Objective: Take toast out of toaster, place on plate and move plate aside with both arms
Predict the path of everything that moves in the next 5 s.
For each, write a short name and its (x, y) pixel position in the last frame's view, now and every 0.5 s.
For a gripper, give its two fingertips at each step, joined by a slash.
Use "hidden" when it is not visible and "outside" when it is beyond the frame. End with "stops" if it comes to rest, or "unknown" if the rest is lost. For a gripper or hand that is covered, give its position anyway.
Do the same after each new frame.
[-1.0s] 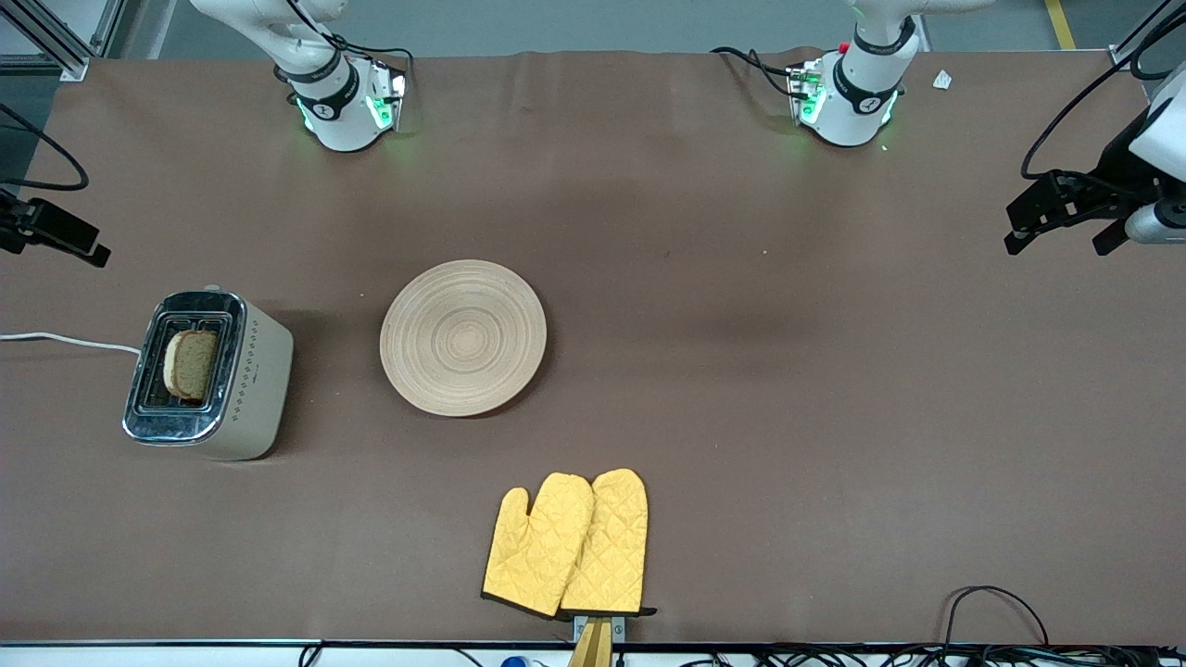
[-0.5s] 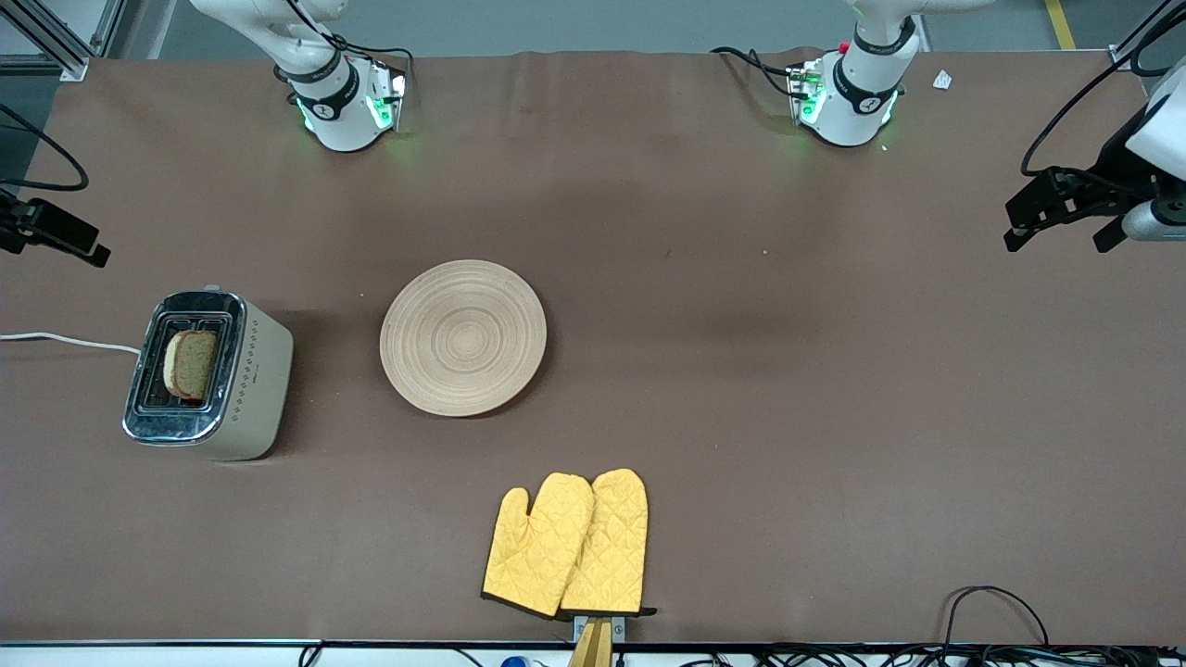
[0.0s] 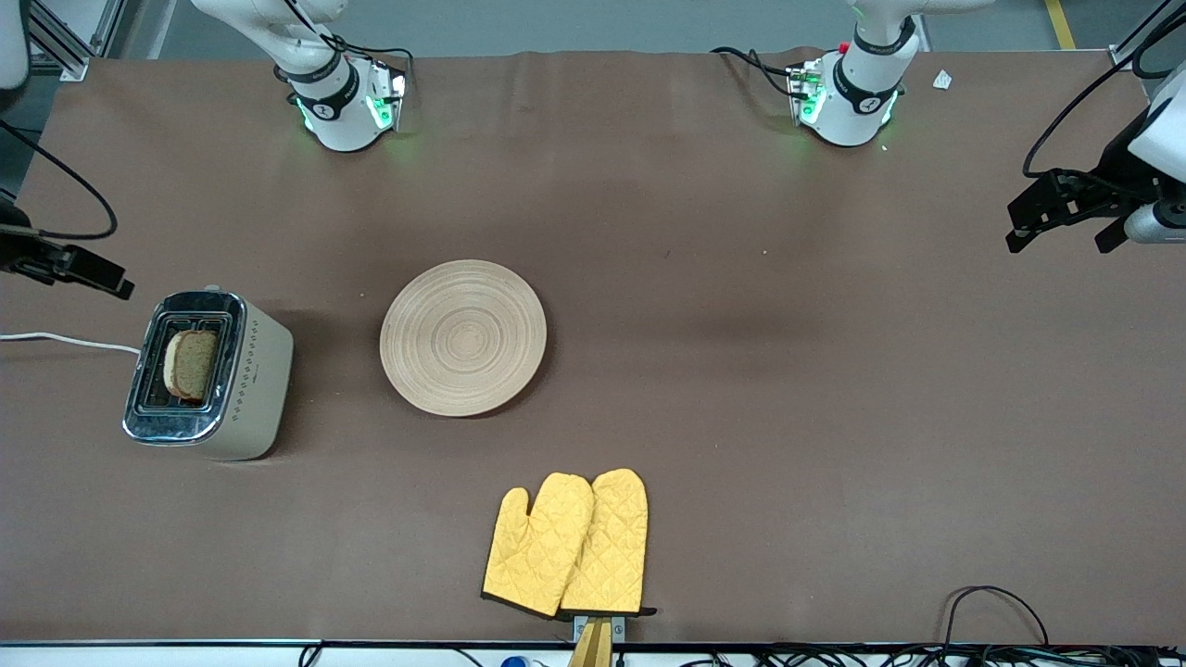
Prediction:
slice of toast: (189, 363) (189, 363) (189, 363) (209, 361) (306, 351) (402, 342) (454, 337) (450, 340) (431, 344) stops
robot's left gripper: (1014, 246)/(1096, 246) (1015, 248)/(1097, 248) (1008, 256)/(1089, 256) (1007, 258)/(1088, 258) (1007, 258)/(1088, 258) (1007, 258)/(1087, 258) (1002, 263)/(1082, 263) (976, 277)/(1051, 278) (804, 308)/(856, 315) (651, 339)/(684, 339) (547, 343)/(580, 350)
robot's right gripper: (58, 279)/(127, 293) (114, 325)/(177, 332) (138, 359)/(193, 364) (163, 369)/(179, 370) (166, 324)/(173, 325) (358, 343)/(362, 343) (473, 311)/(477, 310) (398, 337)/(416, 335) (332, 334)/(387, 328) (148, 344)/(216, 345) (16, 271)/(90, 277)

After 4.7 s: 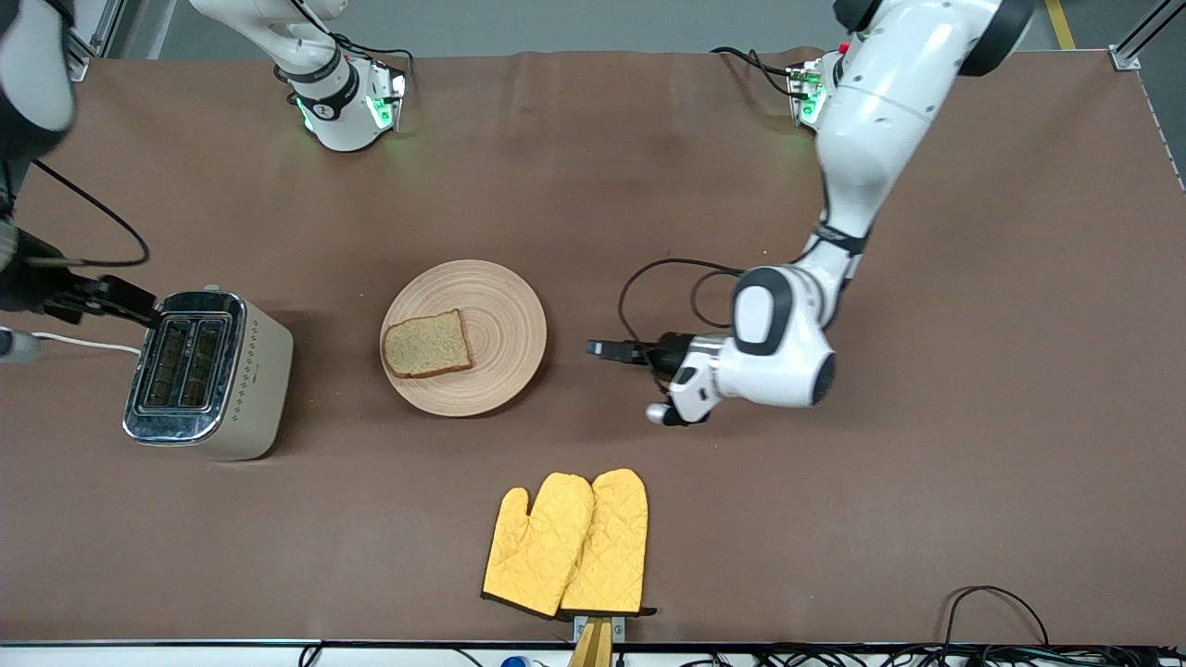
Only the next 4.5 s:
slice of toast: (426, 345) (426, 345) (429, 348) (484, 367) (690, 393) (772, 400) (796, 397) stops
round wooden plate: (463, 337) (463, 337) (466, 341) (521, 363) (727, 388) (807, 395) (828, 393) stops
robot's left gripper: (585, 347)/(619, 349) (529, 336)/(561, 346) (527, 335)/(536, 340) (576, 374)/(579, 376) (811, 402)/(812, 403) (902, 397)/(903, 398) (923, 399)/(930, 410) (932, 404)/(985, 434) (973, 314)/(1053, 325) (972, 246)/(1056, 254)
robot's right gripper: (78, 314)/(151, 319) outside/(73, 258) (21, 261)/(97, 262) (29, 261)/(106, 261) stops

